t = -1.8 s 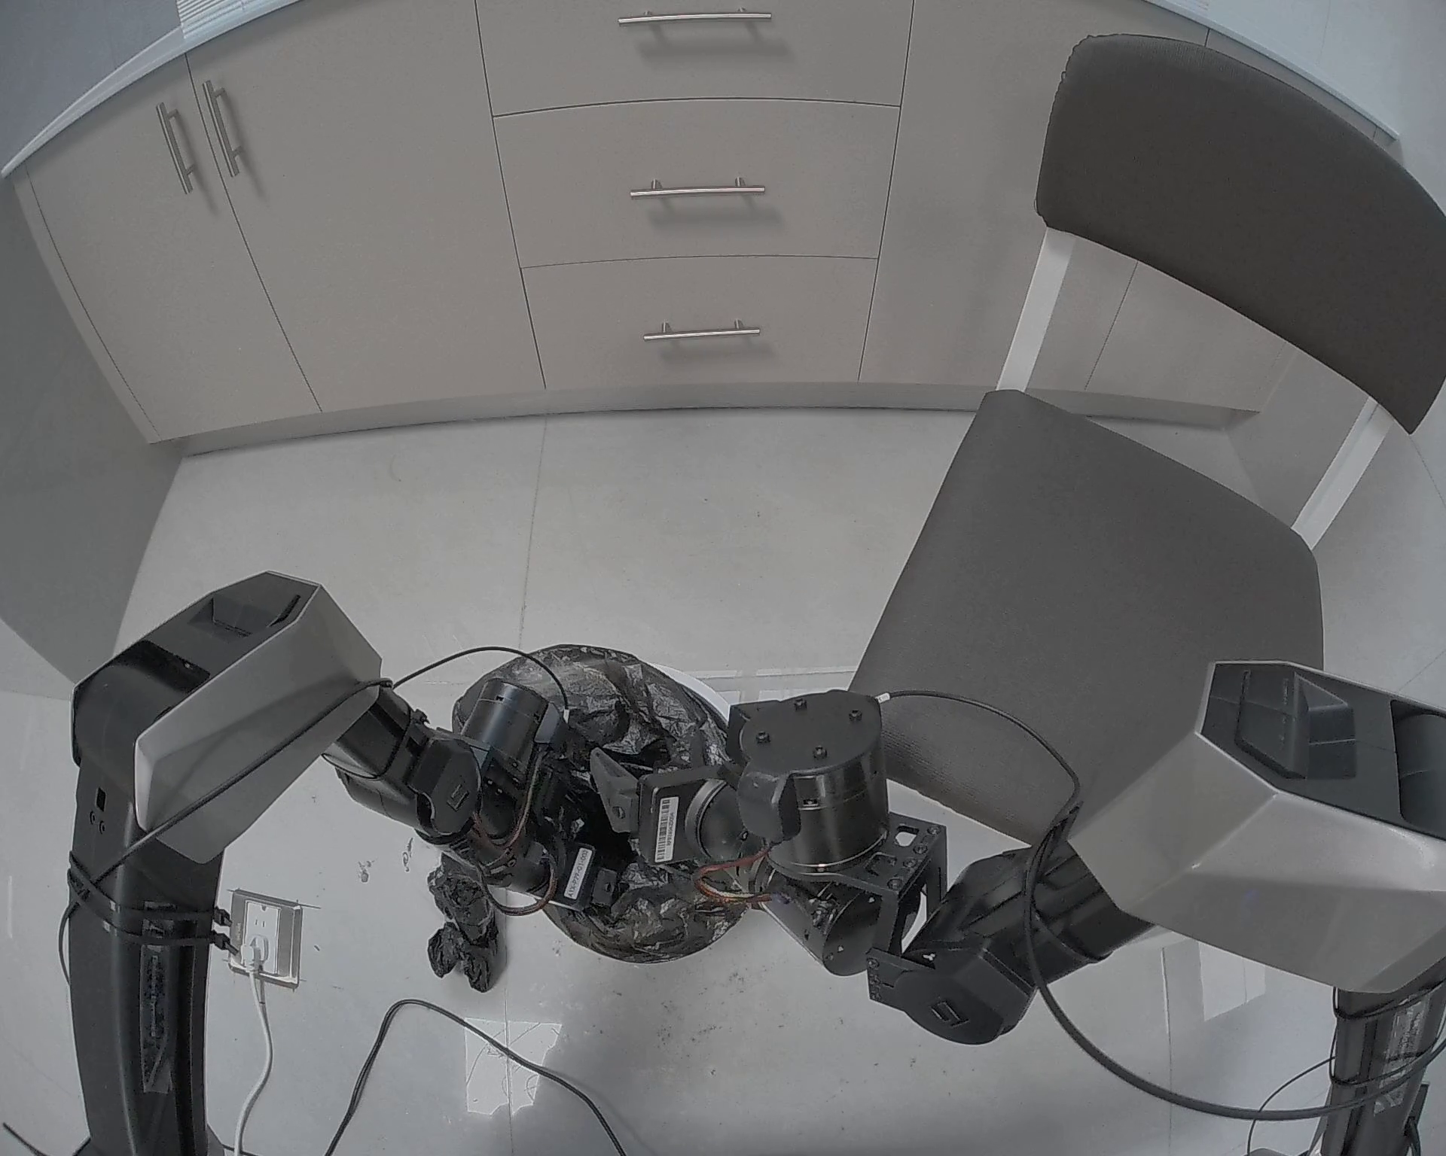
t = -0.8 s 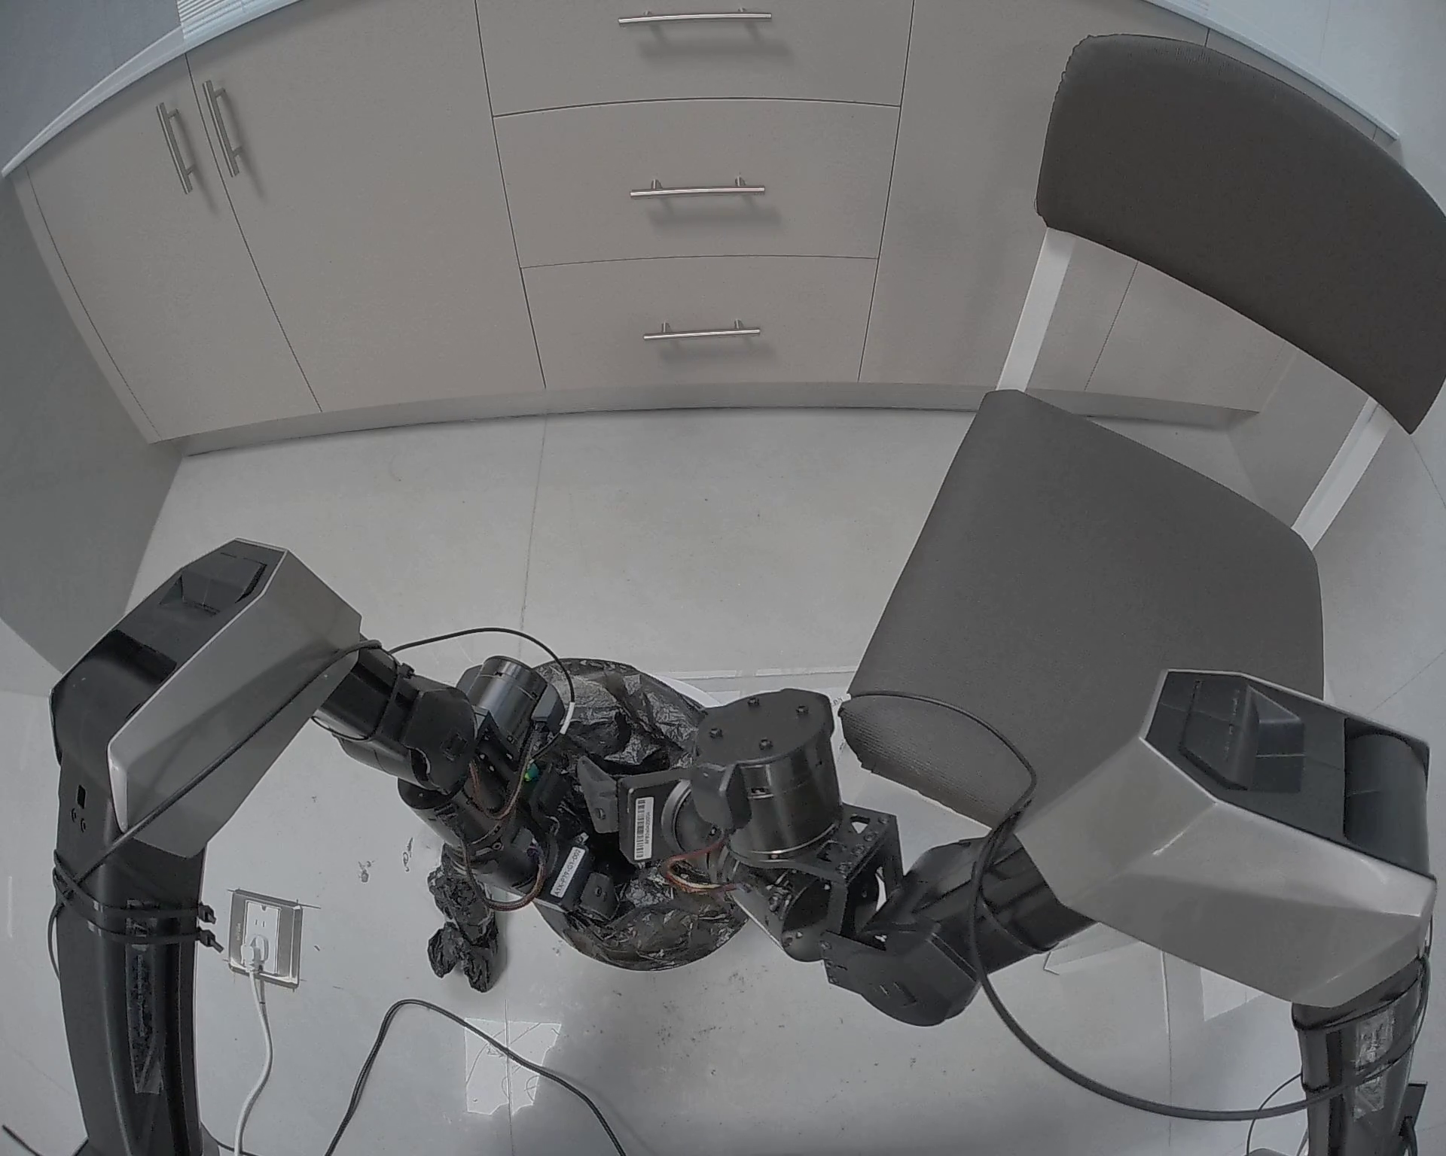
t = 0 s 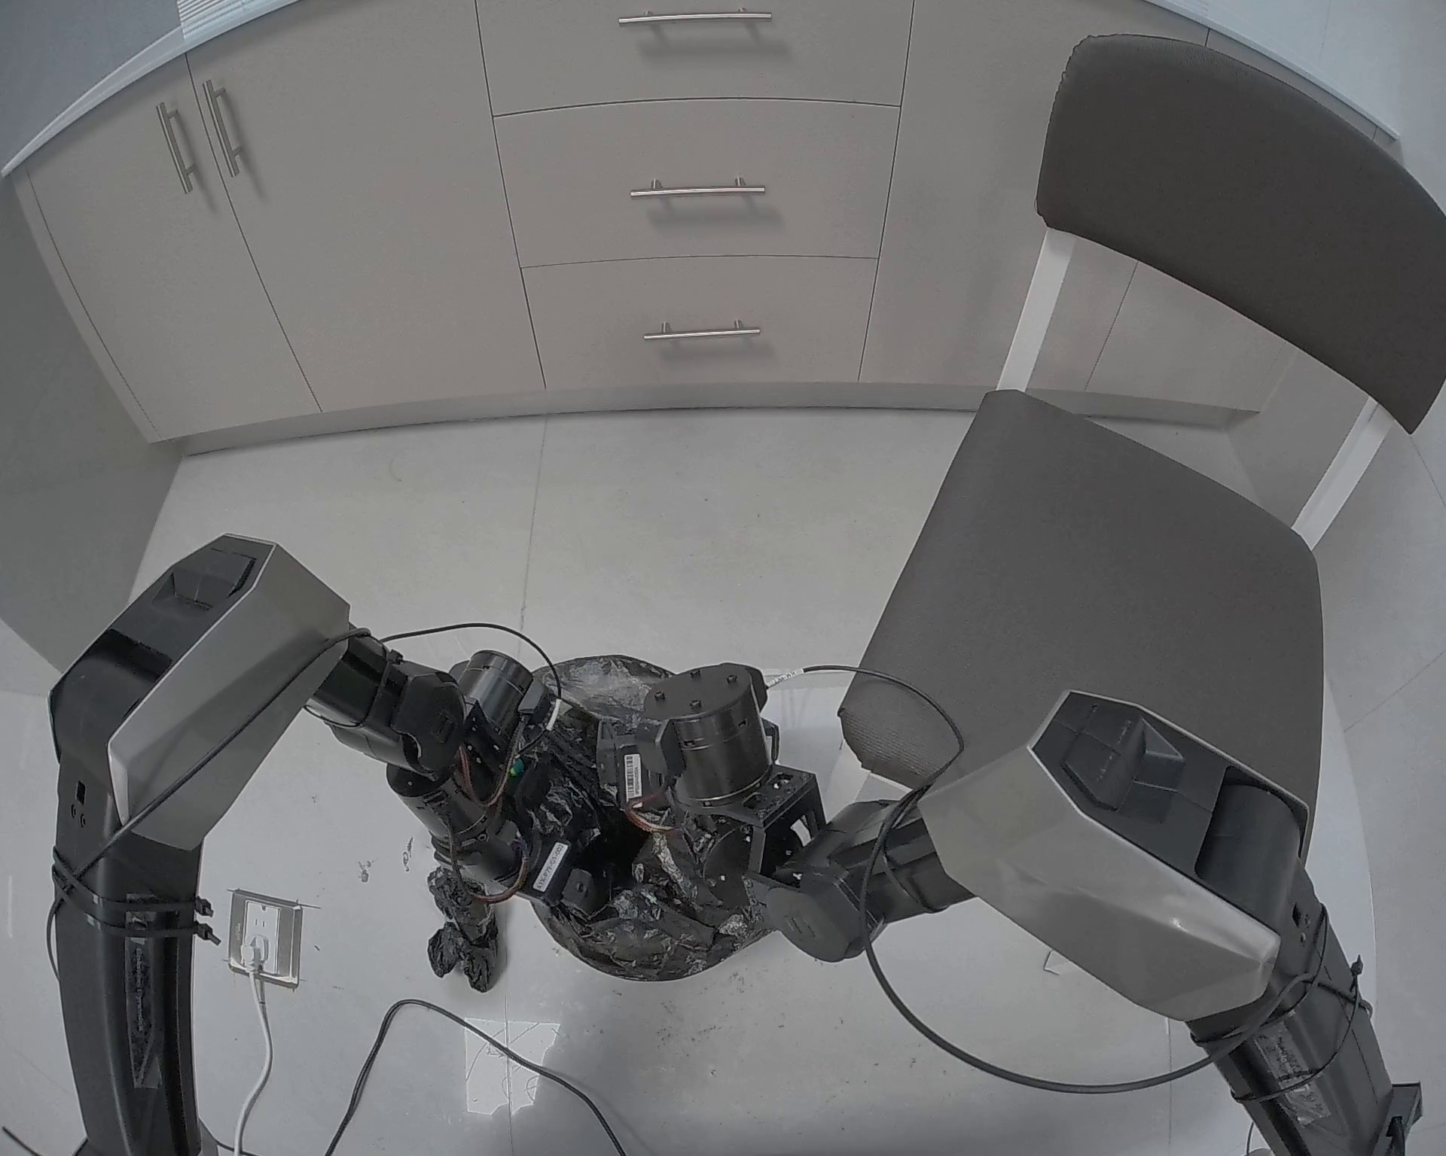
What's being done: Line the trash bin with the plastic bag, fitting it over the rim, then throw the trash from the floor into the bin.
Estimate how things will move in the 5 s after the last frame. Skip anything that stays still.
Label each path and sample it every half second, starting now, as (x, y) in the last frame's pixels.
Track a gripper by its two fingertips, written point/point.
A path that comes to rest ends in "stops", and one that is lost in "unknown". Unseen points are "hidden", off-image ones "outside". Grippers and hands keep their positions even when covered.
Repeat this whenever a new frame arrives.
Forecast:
black plastic bin liner: (644, 817) (644, 815) (644, 813) (646, 811) (624, 809) (606, 808) stops
robot's left gripper: (502, 887)/(593, 920) (496, 880)/(589, 911) (485, 827)/(585, 830) (471, 816)/(569, 826) (445, 799)/(544, 814) (410, 793)/(507, 812) stops
robot's right gripper: (611, 720)/(729, 708) (633, 744)/(749, 727) (642, 741)/(757, 725) (648, 737)/(764, 722) (649, 737)/(765, 723) (652, 747)/(768, 730) (662, 790)/(774, 765) (716, 738)/(828, 718) (729, 720)/(839, 702) stops

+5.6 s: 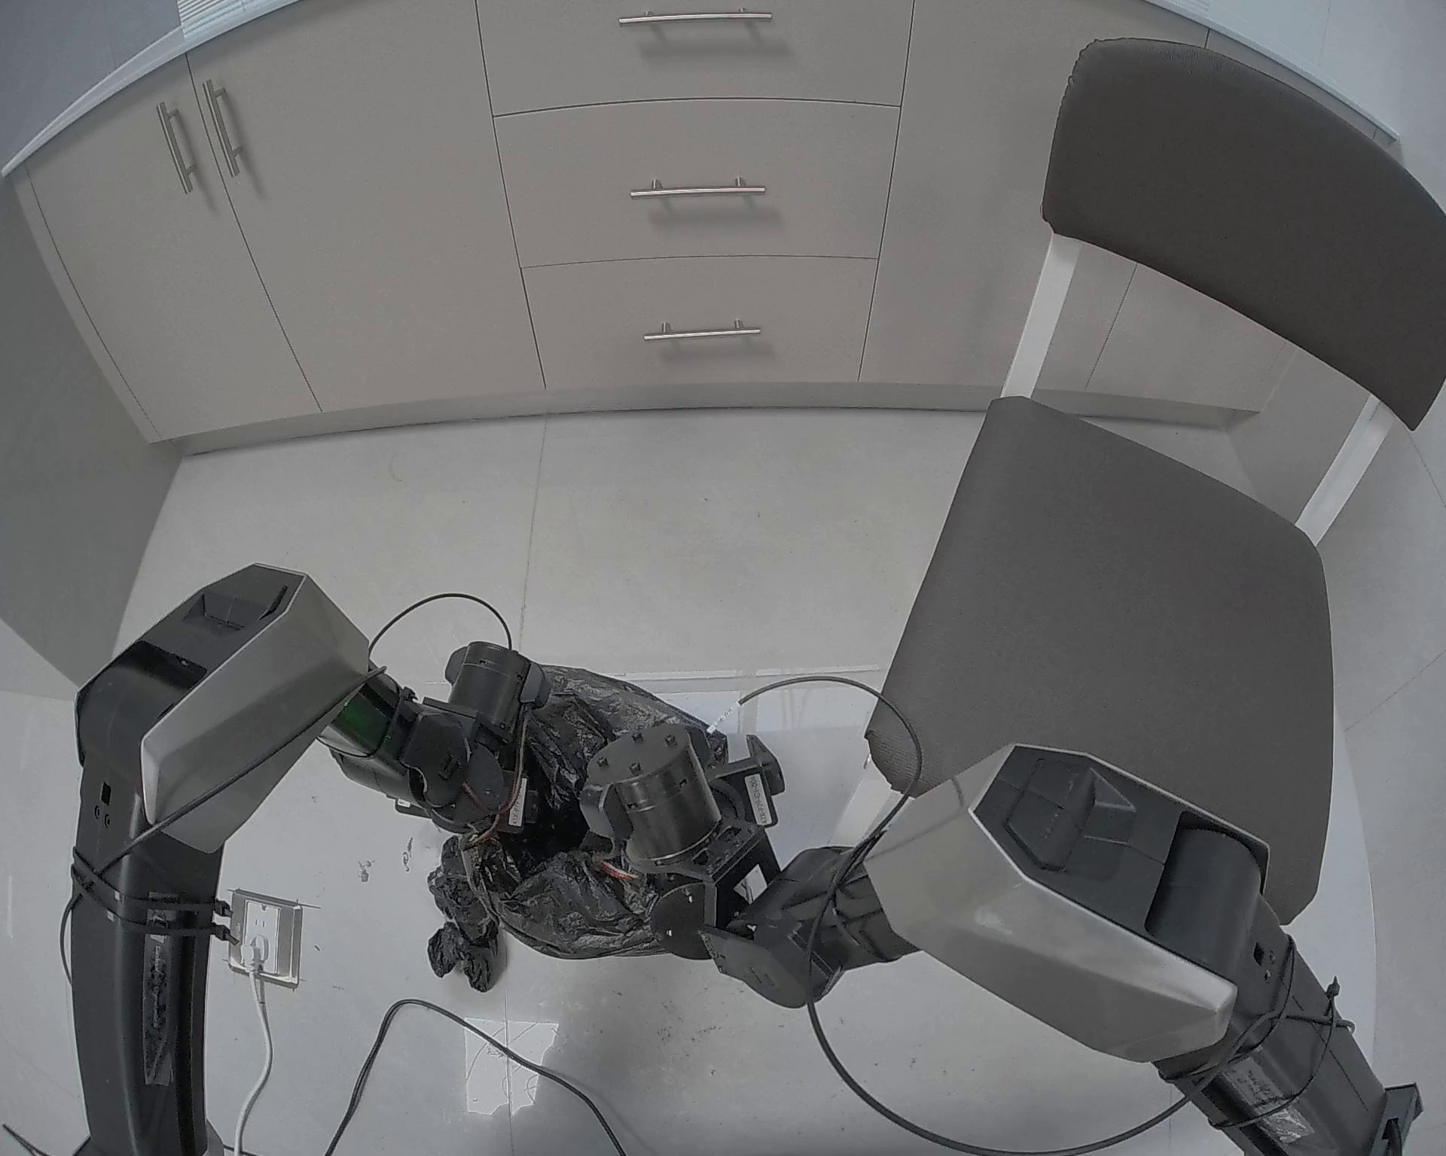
black plastic bin liner: (603, 813) (599, 814) (599, 819) (594, 814) (567, 799) (566, 806) (567, 811) (578, 812) (590, 813) stops
robot's left gripper: (416, 794)/(513, 812) (420, 787)/(517, 802) (422, 785)/(518, 799) (422, 772)/(520, 774) (430, 717)/(527, 707) (456, 746)/(550, 740) (452, 768)/(547, 763) (483, 779)/(580, 771) (475, 788)/(572, 781) (432, 801)/(538, 793) (426, 793)/(535, 766)
robot's right gripper: (632, 770)/(747, 740) (667, 826)/(773, 795) (664, 889)/(768, 849) (638, 830)/(755, 801) (606, 740)/(727, 721) (616, 737)/(736, 720) (617, 733)/(738, 717) (617, 733)/(738, 716) (627, 753)/(748, 733) (625, 783)/(749, 757) (642, 762)/(782, 730)

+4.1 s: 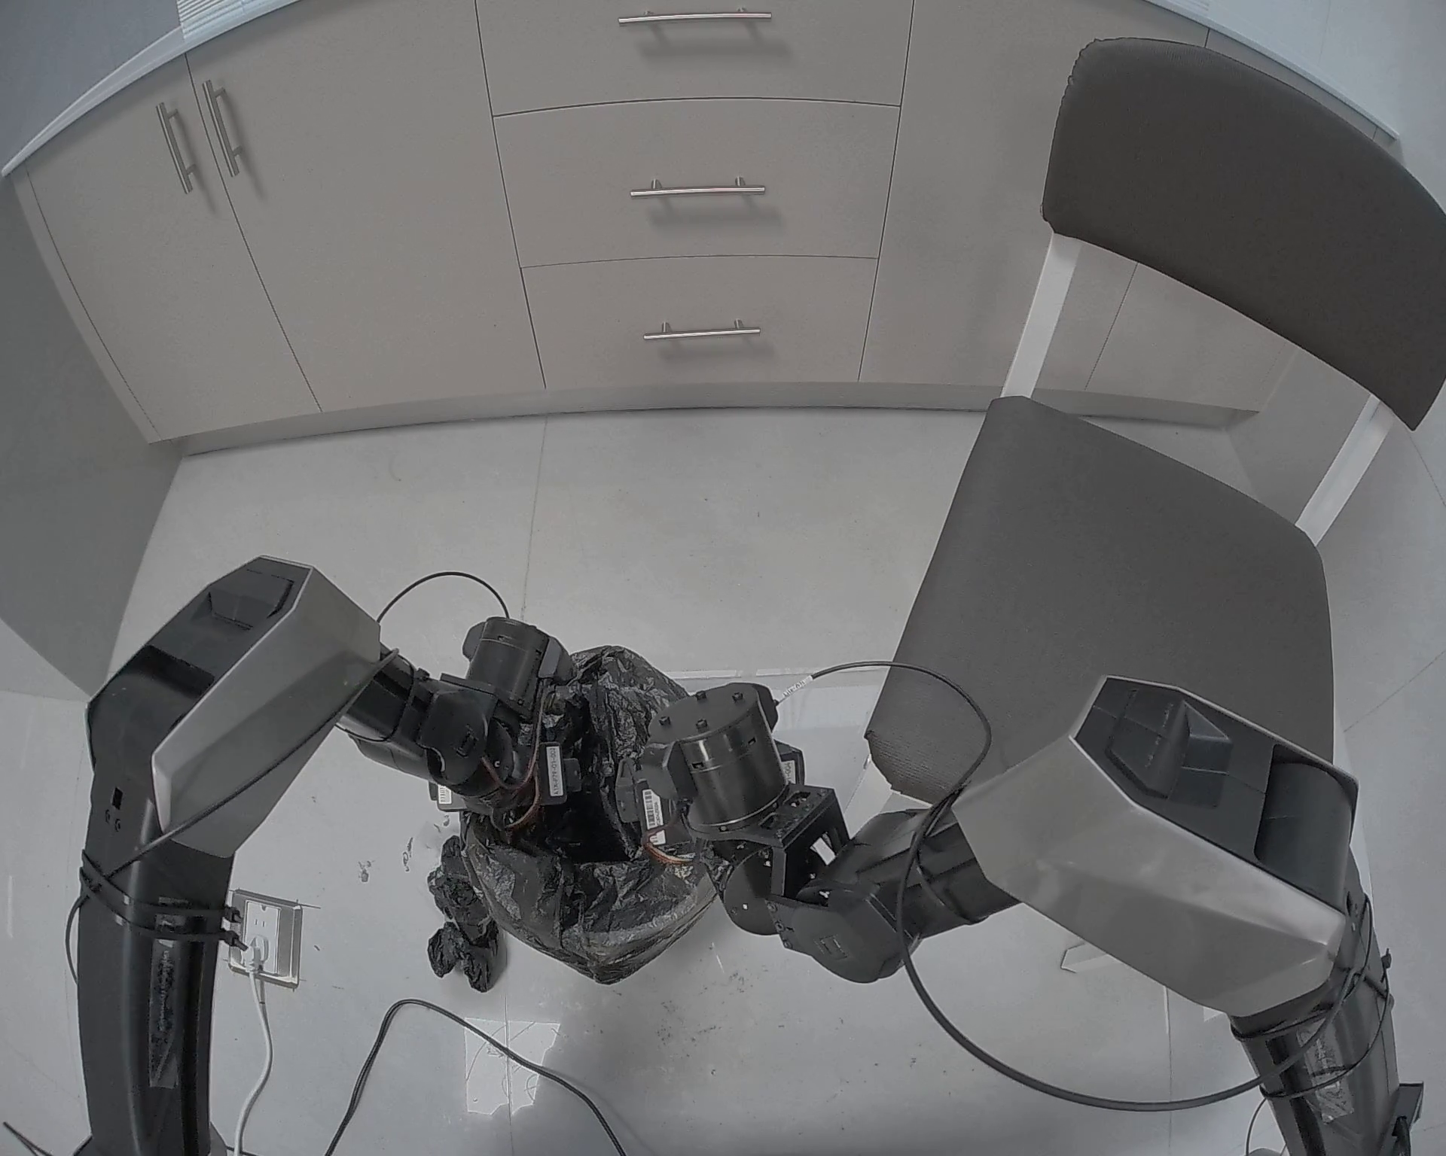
robot's left gripper: (467, 794)/(565, 788) (429, 799)/(536, 789) (416, 789)/(523, 758) (370, 769)/(470, 743) (337, 730)/(422, 698) (349, 739)/(432, 712) (366, 826)/(446, 798) (372, 1014)/(457, 1003) (398, 1018)/(477, 996) (419, 961)/(494, 932) (421, 959)/(498, 938)
robot's right gripper: (631, 760)/(752, 739) (627, 793)/(753, 765) (652, 726)/(797, 697) (790, 537)/(924, 549) (854, 468)/(978, 497) (897, 446)/(1011, 480) (890, 465)/(1003, 496) (886, 473)/(998, 503) (890, 459)/(996, 489) stops

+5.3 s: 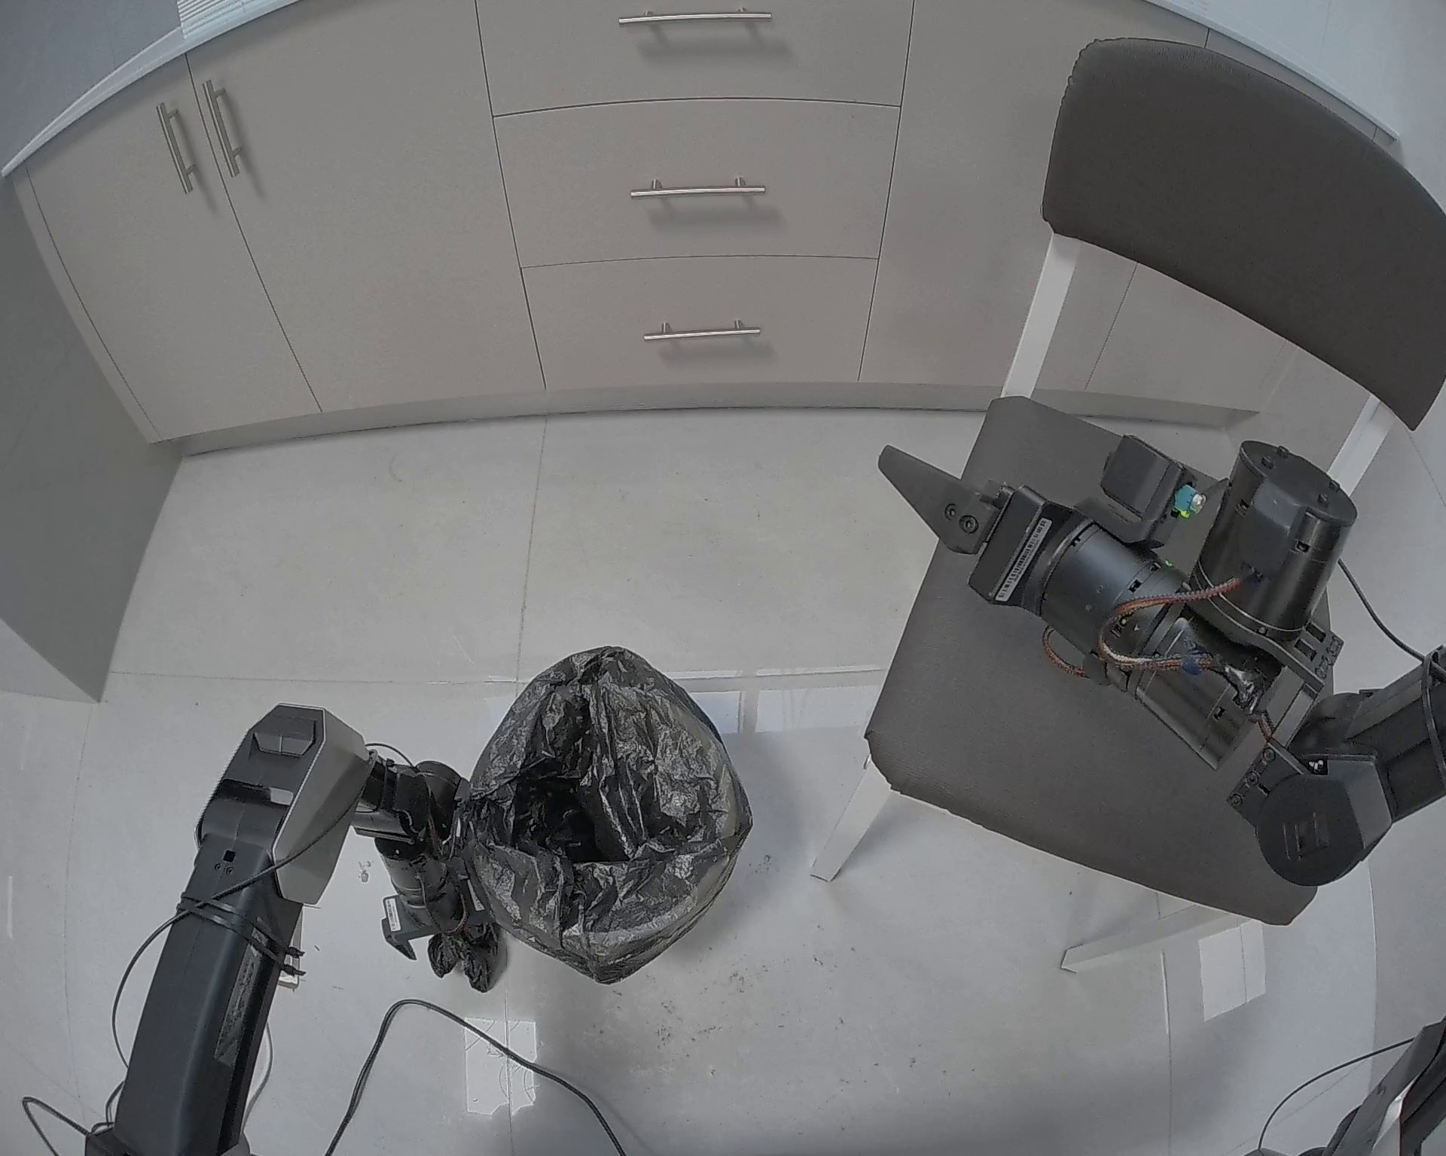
crumpled black plastic trash: (463, 914) (448, 924) (428, 905) (419, 839) (488, 785) (573, 806) (590, 826) (618, 827) stops
robot's left gripper: (419, 958)/(497, 939) (453, 934)/(457, 933) (419, 946)/(423, 945) (395, 849)/(401, 847) (474, 794)/(480, 791) (552, 824)/(558, 821) (585, 834)/(591, 831) (548, 874)/(654, 826) (483, 850)/(606, 818) (500, 838)/(593, 817) (569, 806)/(574, 805)

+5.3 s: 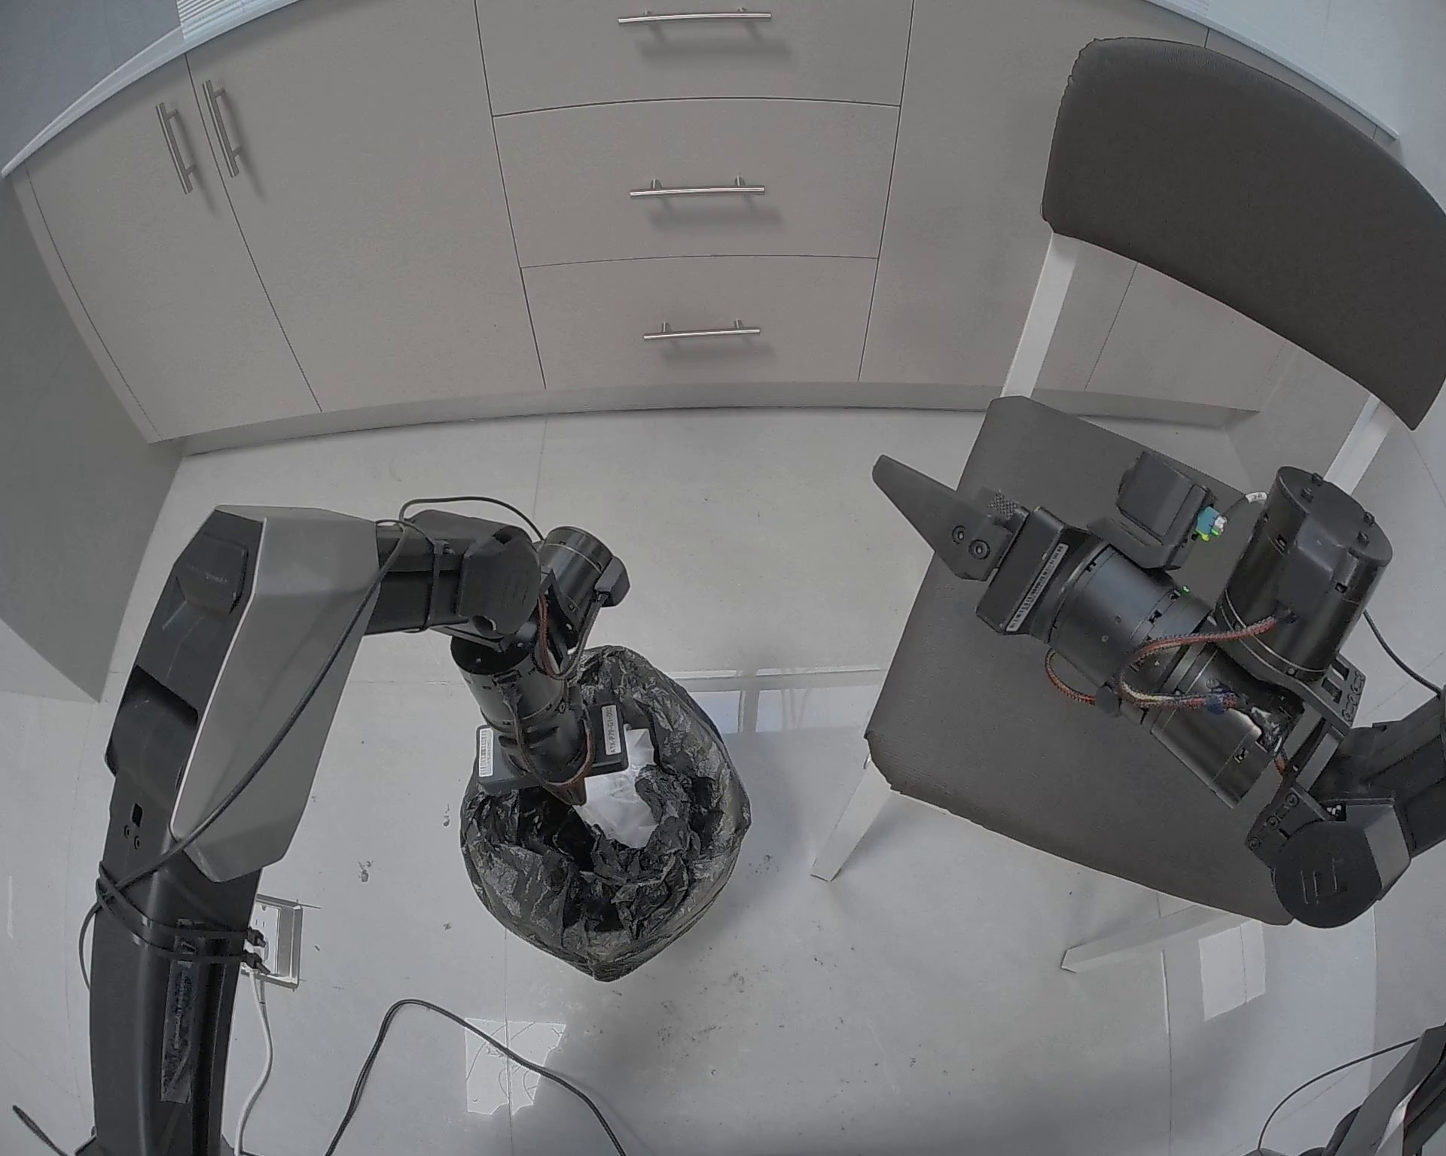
crumpled black plastic trash: (626, 822) (626, 822) (626, 829) (620, 845) (616, 859) stops
robot's left gripper: (577, 803)/(582, 802) (603, 768)/(607, 767) (612, 777)/(617, 776) (610, 824)/(614, 823) (605, 861)/(609, 861) (604, 860)/(608, 860) (620, 823)/(624, 823) (613, 841)/(617, 841) (608, 846)/(612, 846) (634, 702)/(639, 703) (440, 718)/(446, 721)
robot's right gripper: (884, 462)/(983, 490) (882, 470)/(980, 496) (890, 447)/(985, 474) (882, 464)/(979, 484) (879, 467)/(976, 486) (874, 476)/(972, 493) (871, 480)/(969, 497) (866, 486)/(965, 502) (861, 480)/(962, 489) (848, 507)/(951, 510) (906, 550)/(1008, 544)

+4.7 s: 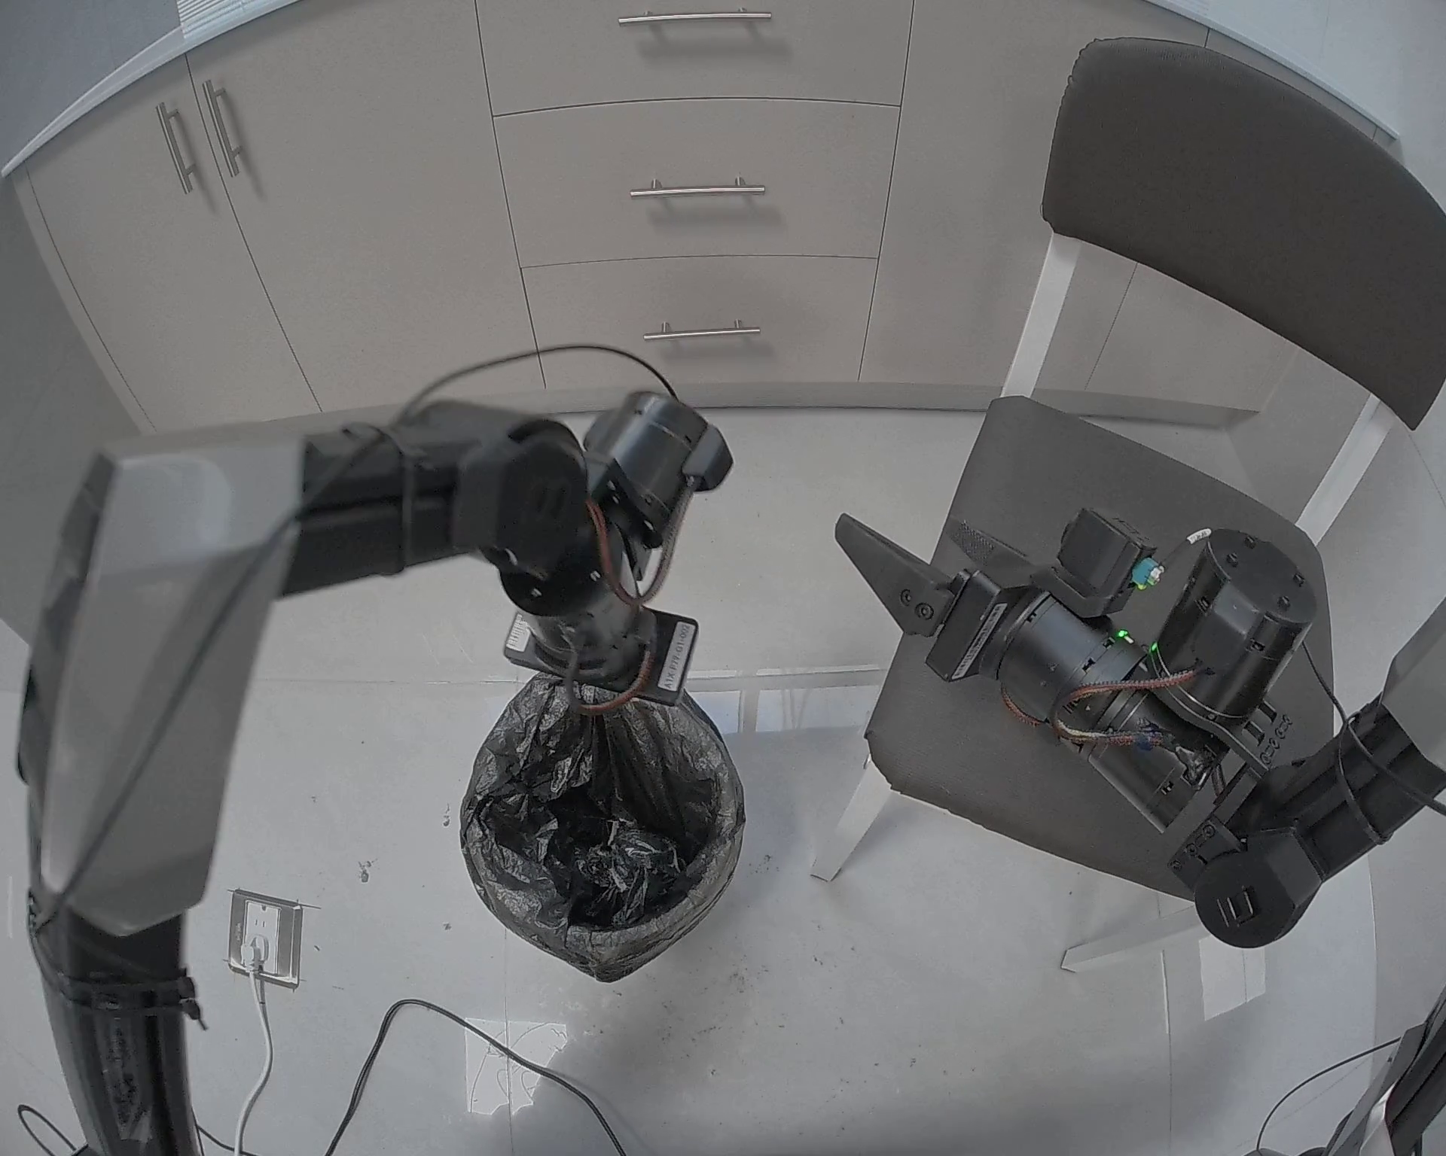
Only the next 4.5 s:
robot's left gripper: (615, 680)/(621, 681) (271, 723)/(278, 726) outside outside outside outside (73, 969)/(77, 971) (98, 987)/(102, 989) stops
robot's right gripper: (847, 520)/(951, 521) (1004, 559)/(1102, 550) (1265, 615)/(1341, 590) outside outside outside (1417, 930)/outside (1385, 950)/outside (1349, 984)/(1427, 929) (1349, 983)/(1426, 929)

